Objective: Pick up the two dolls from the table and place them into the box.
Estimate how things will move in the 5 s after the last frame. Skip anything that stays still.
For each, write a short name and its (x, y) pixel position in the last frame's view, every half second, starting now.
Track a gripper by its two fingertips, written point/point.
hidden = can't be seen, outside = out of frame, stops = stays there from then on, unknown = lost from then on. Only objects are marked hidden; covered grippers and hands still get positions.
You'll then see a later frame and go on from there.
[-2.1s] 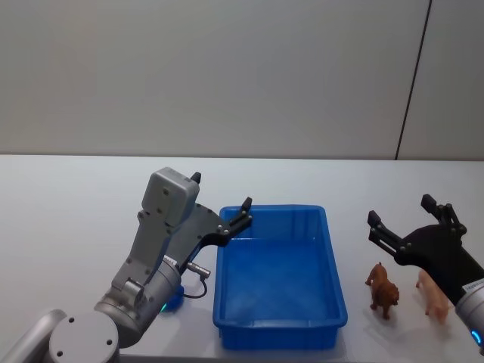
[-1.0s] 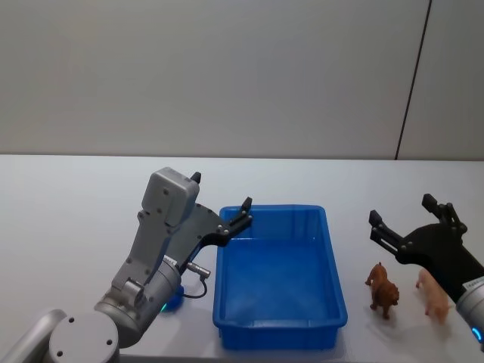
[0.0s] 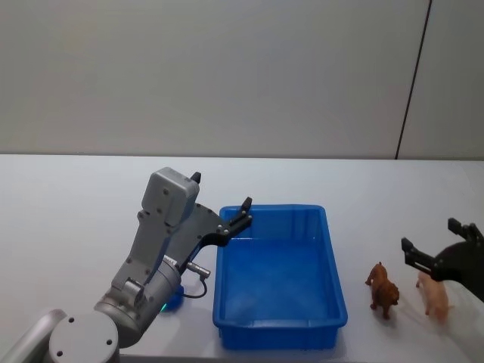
pink toy pig: (433, 293) (433, 293) (433, 293) (434, 292) (434, 291) (417, 262) (399, 233) (361, 238) (293, 296) (270, 309) (268, 309)
robot's right gripper: (403, 247)/(446, 227) (414, 274)/(455, 252) (418, 294)/(457, 271) (418, 308)/(454, 287) (422, 306)/(442, 295) (424, 287)/(438, 280) (409, 243)/(424, 236) (358, 239)/(372, 229) (312, 263)/(335, 244) (306, 266)/(342, 236) (337, 268)/(374, 240)

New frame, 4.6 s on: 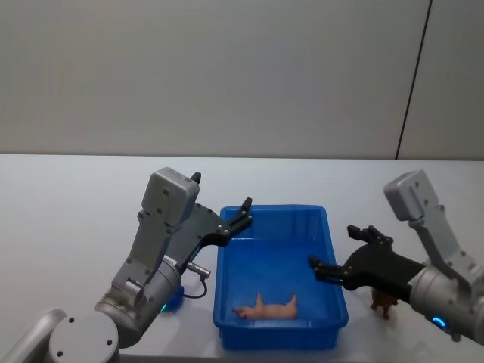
brown toy lion: (383, 290) (383, 290) (383, 290) (383, 290) (382, 283) (379, 256) (361, 233) (313, 273) (293, 297) (284, 302) (284, 302)
robot's right gripper: (311, 264)/(348, 235) (344, 272)/(380, 243) (363, 292)/(399, 263) (365, 312)/(398, 286) (371, 305)/(390, 290) (376, 274)/(392, 263) (357, 245)/(374, 233) (315, 269)/(334, 254) (293, 284)/(328, 254) (322, 262)/(359, 232) (344, 254)/(381, 225)

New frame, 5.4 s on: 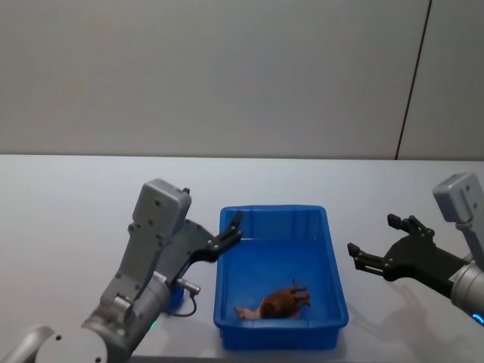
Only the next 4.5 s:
blue toy duck: (170, 292) (170, 292) (170, 292) (170, 292) (170, 292) (170, 291) (172, 277) (193, 238) (240, 231) (297, 253)
robot's left gripper: (184, 192)/(233, 214) (158, 223)/(207, 243) (144, 243)/(190, 262) (140, 258)/(182, 277) (149, 267)/(188, 287) (158, 277)/(187, 293) (162, 274)/(181, 284) (184, 228)/(199, 239) (235, 182)/(255, 199) (255, 162)/(287, 191)

